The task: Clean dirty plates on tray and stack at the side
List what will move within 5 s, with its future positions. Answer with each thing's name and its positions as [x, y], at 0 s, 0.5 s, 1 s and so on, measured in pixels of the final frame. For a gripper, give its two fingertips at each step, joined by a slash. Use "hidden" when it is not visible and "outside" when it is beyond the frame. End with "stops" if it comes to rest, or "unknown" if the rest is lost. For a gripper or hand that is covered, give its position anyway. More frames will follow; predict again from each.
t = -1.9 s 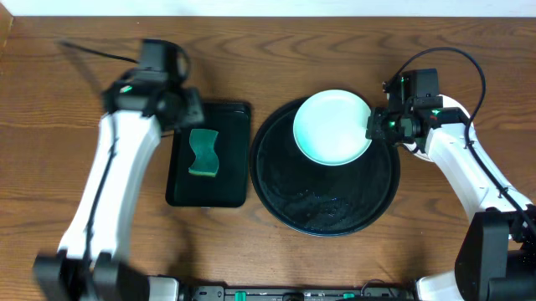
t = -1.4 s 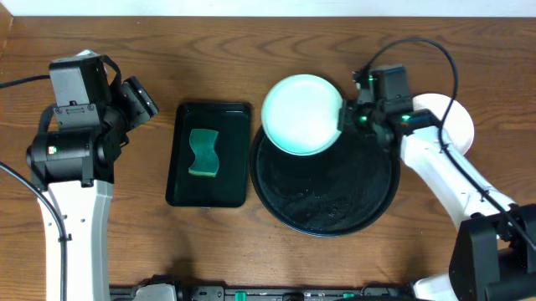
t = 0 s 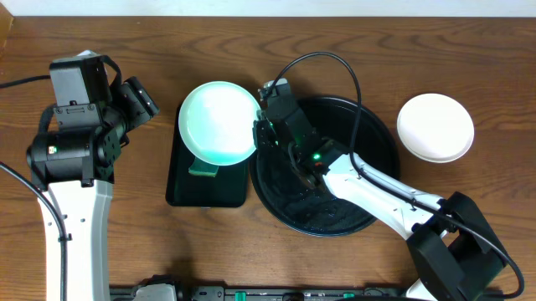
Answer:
mint green plate: [219, 123] [216, 122] [210, 120] [203, 121] [195, 121] [196, 119] [199, 124] [197, 137] [199, 145] stops
robot's right gripper: [259, 113]/[259, 113] [255, 106]/[255, 106] [245, 102]/[245, 102] [231, 106]/[231, 106] [230, 99]/[230, 99] [231, 94]/[231, 94] [221, 104]/[221, 104] [211, 122]/[211, 122] [208, 128]/[208, 128] stops

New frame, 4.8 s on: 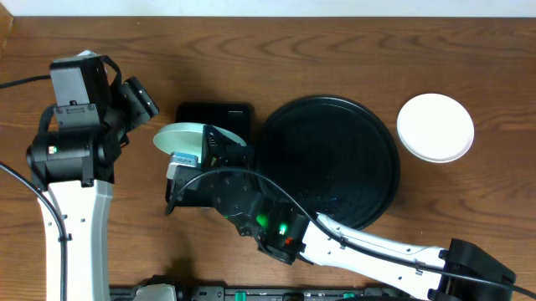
mint green plate: [200, 143] [199, 142] [198, 142] [199, 142] [206, 147] [209, 148] [209, 152] [215, 159] [218, 163] [221, 167] [224, 170]
robot's right gripper: [208, 128]/[208, 128] [207, 126]/[207, 126] [208, 127]/[208, 127] [208, 127]/[208, 127] [215, 135]/[215, 135] [218, 132]/[218, 132] [217, 135]/[217, 135] [222, 141]/[222, 141] [225, 144]/[225, 144] stops

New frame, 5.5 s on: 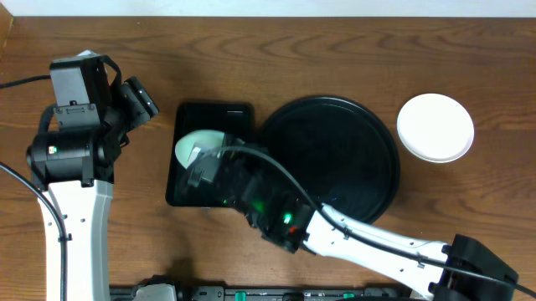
mint green plate: [214, 154] [233, 119] [315, 111] [412, 110] [441, 125] [442, 130] [441, 130] [438, 128] stops
robot's right gripper: [230, 133]/[230, 133] [265, 102]/[265, 102] [358, 86]/[358, 86] [457, 122]/[457, 122] [478, 146]/[478, 146] [473, 154]/[473, 154] [468, 148]/[474, 155] [463, 146]/[468, 151] [423, 135]/[439, 144] [390, 153]/[407, 155] [390, 157]/[398, 157]

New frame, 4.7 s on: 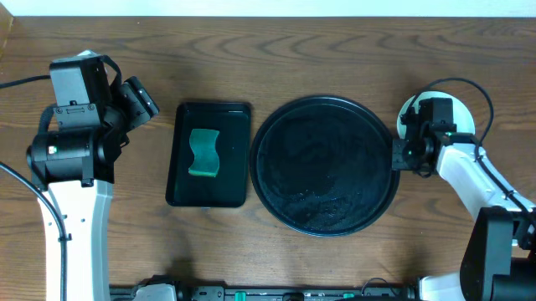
robot's right gripper: [392, 157]/[405, 157] [388, 157]/[398, 157] [386, 156]/[398, 155] [387, 159]/[397, 158] [384, 158]/[395, 158] [382, 156]/[395, 155] [382, 114]/[397, 112] [371, 115]/[408, 112] stops

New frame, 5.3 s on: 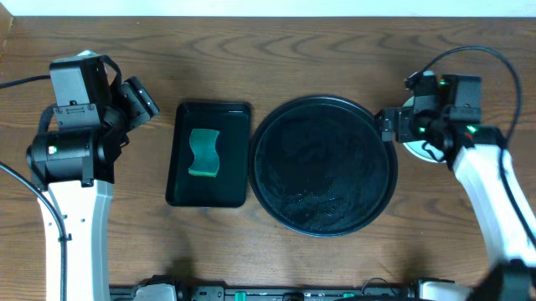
robot's left gripper: [103, 113]/[140, 93] [103, 113]/[140, 93] [103, 113]/[140, 93] [103, 113]/[140, 93] [103, 113]/[140, 93] [103, 113]/[140, 93] [103, 113]/[140, 93] [103, 113]/[140, 93] [103, 113]/[140, 93] [103, 113]/[140, 93] [84, 121]/[124, 99]
robot's right gripper: [377, 116]/[416, 112] [404, 102]/[457, 91] [394, 150]/[445, 136] [391, 167]/[443, 153] [409, 161]/[461, 159] [397, 171]/[444, 170] stops

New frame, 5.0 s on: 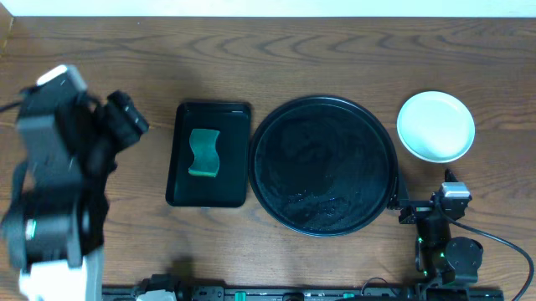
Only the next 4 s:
robot's left gripper: [84, 121]/[124, 99] [74, 159]/[116, 136] [104, 203]/[141, 184] [104, 201]/[140, 186] [94, 170]/[128, 159] [100, 165]/[132, 156] [111, 166]/[140, 157] [134, 180]/[162, 167] [142, 174]/[178, 170]

